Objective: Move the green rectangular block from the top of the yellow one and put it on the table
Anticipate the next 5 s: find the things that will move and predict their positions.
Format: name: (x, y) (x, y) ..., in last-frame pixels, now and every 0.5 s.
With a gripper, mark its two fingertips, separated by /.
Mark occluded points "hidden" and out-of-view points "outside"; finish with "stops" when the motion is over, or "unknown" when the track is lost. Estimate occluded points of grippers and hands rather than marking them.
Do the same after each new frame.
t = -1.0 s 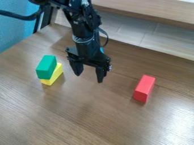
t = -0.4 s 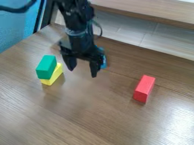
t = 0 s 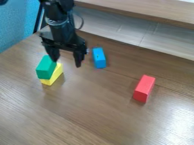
green rectangular block: (46, 67) (46, 67) (46, 67) (46, 67) (46, 67) (50, 64) (65, 60) (83, 70) (93, 87) (100, 101) (101, 103)
black robot gripper: (55, 62)/(78, 67) (35, 56)/(59, 59) (28, 58)/(53, 59) (34, 61)/(57, 62) (35, 66)/(58, 67) (40, 68)/(60, 69) (57, 64)/(74, 66) (75, 73)/(92, 77) (84, 90)/(101, 95) (91, 104)/(108, 111) (90, 101)/(109, 108)

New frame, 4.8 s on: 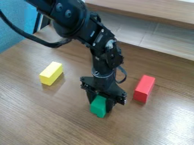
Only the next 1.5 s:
black robot gripper: (91, 106)/(108, 113) (89, 94)/(110, 101) (80, 79)/(104, 85) (66, 64)/(90, 67)

